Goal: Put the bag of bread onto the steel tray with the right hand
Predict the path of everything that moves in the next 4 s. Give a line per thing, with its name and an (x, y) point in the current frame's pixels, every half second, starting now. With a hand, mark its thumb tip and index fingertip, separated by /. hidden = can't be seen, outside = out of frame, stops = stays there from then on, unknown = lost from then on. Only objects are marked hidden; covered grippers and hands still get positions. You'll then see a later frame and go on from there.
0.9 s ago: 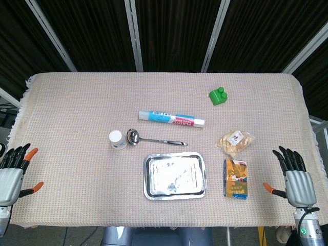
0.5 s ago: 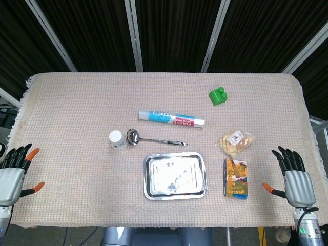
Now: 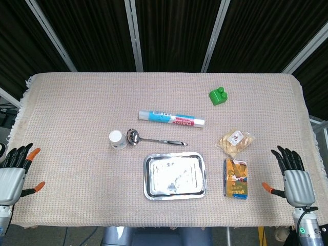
clear bag of bread: (235, 142) (235, 142) (235, 142) (235, 142) (235, 142) (234, 143) (231, 144) (201, 159) (177, 172)
right robot hand: (262, 183)/(271, 150) (254, 179)/(260, 145) (240, 170)/(235, 132) (231, 161)/(226, 125) (225, 155)/(224, 124) (226, 153)/(226, 126) (223, 150)/(224, 133) (196, 168)/(192, 152) (175, 180)/(164, 159)

